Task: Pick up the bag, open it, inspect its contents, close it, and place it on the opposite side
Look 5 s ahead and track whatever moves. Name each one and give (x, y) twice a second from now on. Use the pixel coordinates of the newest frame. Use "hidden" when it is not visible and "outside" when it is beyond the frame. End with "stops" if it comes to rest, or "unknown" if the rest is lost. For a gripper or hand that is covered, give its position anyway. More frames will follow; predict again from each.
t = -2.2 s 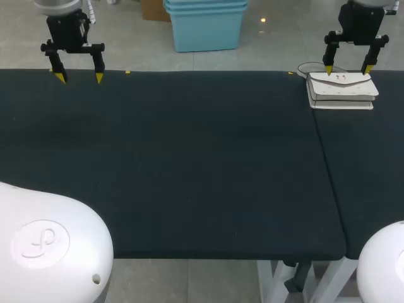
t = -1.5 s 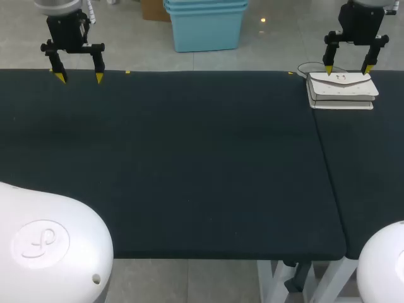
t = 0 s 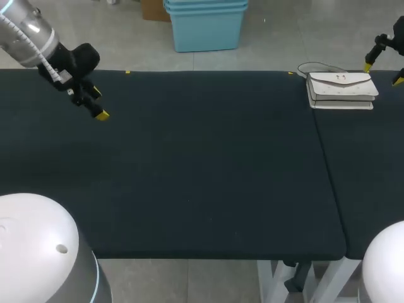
white handbag: (341, 89) (341, 89) (341, 89) (341, 89) (341, 89) (337, 88) (329, 89) (318, 96) (314, 101) stops
robot's left gripper: (100, 104) (109, 112) (113, 114) stops
robot's right gripper: (382, 76) (379, 83) (382, 83) (379, 86) (373, 86) (368, 89) (364, 91) (349, 98) (352, 101) (350, 100) (347, 103)

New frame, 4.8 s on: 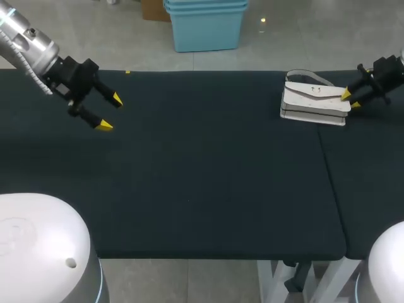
white handbag: (315, 101) (313, 102) (312, 102) (287, 117) (269, 127) (251, 137) (230, 145) (209, 149) (202, 149) stops
robot's right gripper: (348, 101) (345, 103) (345, 103) (320, 114) (294, 132) (275, 143) (263, 145) (243, 149) (235, 149) (238, 146) (252, 136)

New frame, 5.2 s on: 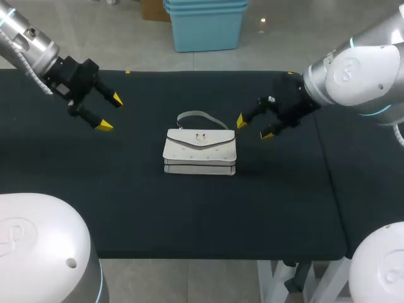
robot's left gripper: (112, 114) (118, 109) (130, 110) (136, 112) (136, 113) (138, 112) (142, 112) (144, 112) (143, 111) (145, 112) (147, 113)
robot's right gripper: (254, 130) (246, 128) (243, 138) (236, 141) (230, 136) (221, 143) (227, 150) (224, 141) (222, 144) (225, 153) (221, 155)

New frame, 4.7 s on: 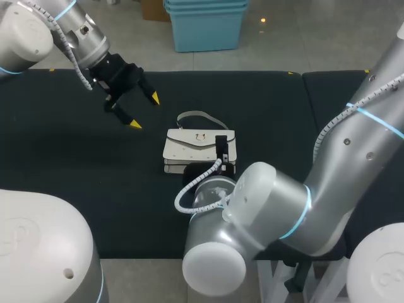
robot's left gripper: (146, 112) (147, 113) (147, 114) (149, 115) (157, 118) (168, 125) (175, 132) (180, 137) (185, 138) (190, 139) (188, 122)

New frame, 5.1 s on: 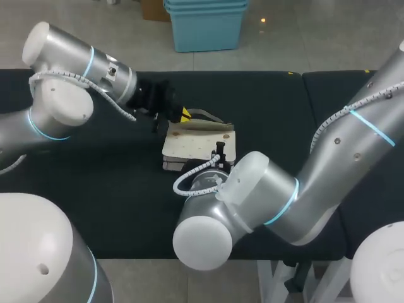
white handbag: (199, 145) (199, 146) (199, 147) (199, 147) (199, 147) (199, 145) (198, 141) (196, 135) (193, 132) (193, 129) (196, 123)
robot's left gripper: (186, 117) (187, 116) (187, 126) (190, 127) (193, 124) (195, 123) (193, 120) (192, 107) (189, 101) (186, 99) (187, 88)
robot's right gripper: (220, 158) (221, 158) (221, 158) (221, 158) (221, 158) (221, 158) (221, 153) (226, 149) (230, 134) (236, 128) (230, 108)

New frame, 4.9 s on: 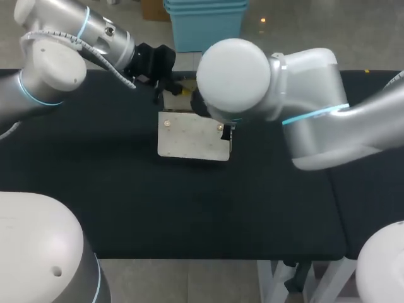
white handbag: (195, 122) (200, 123) (201, 125) (202, 127) (203, 128) (201, 128) (199, 130) stops
robot's right gripper: (232, 111) (224, 104) (221, 112) (218, 116) (220, 118) (219, 117) (218, 122) (217, 123) stops

